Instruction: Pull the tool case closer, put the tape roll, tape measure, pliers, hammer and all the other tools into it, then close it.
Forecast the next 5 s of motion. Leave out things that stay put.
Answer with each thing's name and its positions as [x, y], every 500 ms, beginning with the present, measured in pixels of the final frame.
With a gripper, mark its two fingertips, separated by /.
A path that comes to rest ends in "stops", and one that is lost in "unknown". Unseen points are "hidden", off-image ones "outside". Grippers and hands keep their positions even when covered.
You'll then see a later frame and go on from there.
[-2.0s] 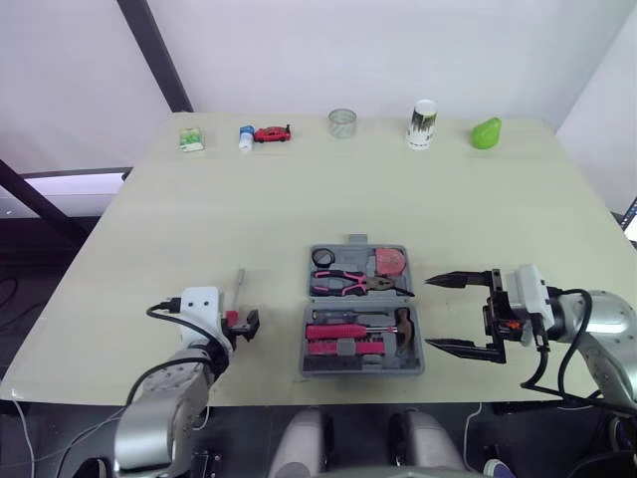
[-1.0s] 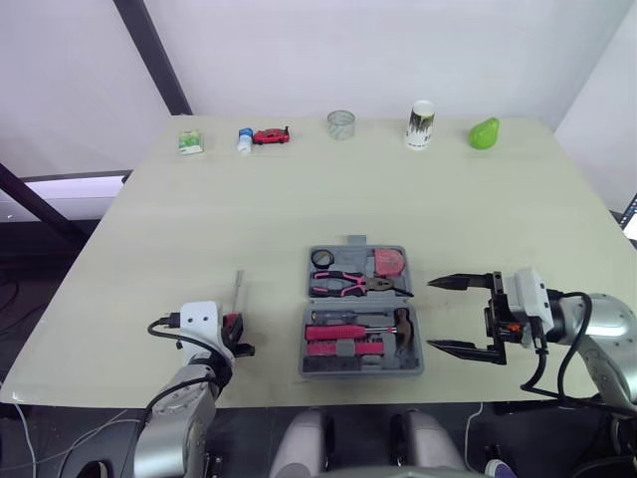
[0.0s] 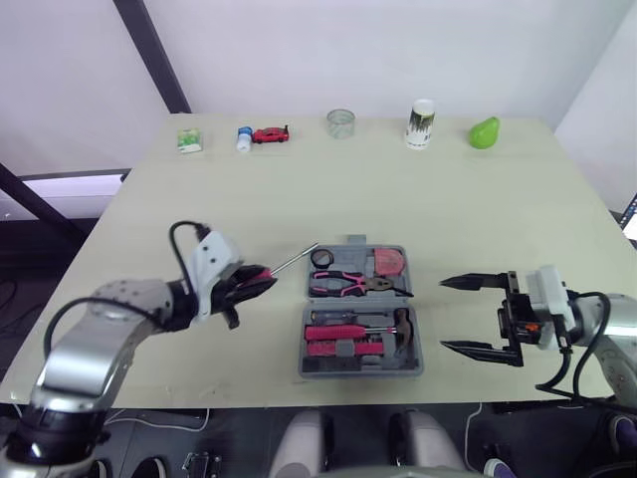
pink-handled screwdriver: [268, 274] [349, 310] [355, 333] [360, 352] [359, 357] [358, 362] [354, 365] stops
left gripper: [267, 267]/[278, 279] [345, 301]/[351, 319] [353, 323]/[357, 341] [360, 342]/[363, 359] [362, 347]/[366, 364] [365, 352]/[369, 369] [362, 344]/[371, 378] [368, 327]/[377, 365] [369, 340]/[373, 352] [364, 353]/[366, 358] [364, 361]/[366, 366]
right gripper: [439, 283]/[440, 343] [461, 289]/[459, 348] [462, 297]/[463, 356] [464, 303]/[465, 362] [462, 302]/[464, 362] [461, 302]/[462, 362] [461, 303]/[462, 362] [458, 300]/[459, 359] [453, 300]/[453, 358] stops

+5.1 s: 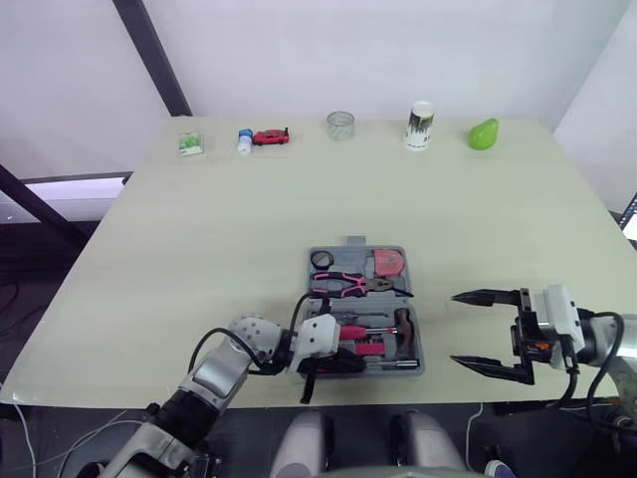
pink-handled screwdriver: [353, 365] [353, 365] [353, 365] [353, 365] [353, 366] [350, 366] [351, 367] [356, 374] [358, 383] [358, 388] [358, 388]
grey tool case: [360, 312] [360, 312] [360, 312] [360, 312] [359, 312] [355, 314] [356, 314] [360, 320] [363, 327] stops
left gripper: [364, 362]/[366, 367] [334, 339]/[336, 344] [304, 316]/[307, 320] [282, 299]/[285, 302] [292, 303]/[295, 306] [303, 302]/[306, 305] [306, 303]/[308, 306] [310, 309]/[312, 312] [312, 315]/[314, 318] stops
right gripper: [450, 298]/[450, 356] [441, 298]/[441, 337] [432, 299]/[431, 318] [422, 300]/[421, 303] [409, 301]/[408, 304] [403, 300]/[402, 303] [401, 300]/[400, 303] [405, 306]/[404, 309] [408, 313]/[407, 316] stops

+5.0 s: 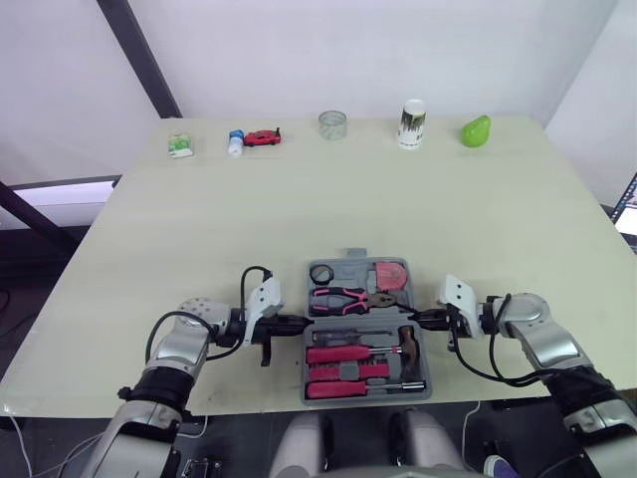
grey tool case: [363, 332] [363, 332] [363, 332] [363, 332] [363, 332] [363, 331] [363, 331] [362, 330] [361, 330] [366, 356] [365, 362]
left gripper: [312, 320]/[314, 323] [312, 320]/[314, 323] [312, 320]/[314, 323] [276, 321]/[279, 325] [331, 327]/[334, 331] [337, 341]/[340, 345] [344, 356]/[346, 360] [344, 367]/[346, 371] [323, 362]/[326, 366] [263, 361]/[267, 365] [227, 305]/[244, 334]
right gripper: [408, 316]/[407, 319] [408, 317]/[407, 319] [408, 317]/[407, 320] [436, 303]/[434, 306] [426, 258]/[418, 272] [411, 260]/[405, 271] [395, 263]/[391, 270] [385, 265]/[382, 270] [394, 265]/[391, 268] [414, 302]/[419, 316] [475, 277]/[466, 308]

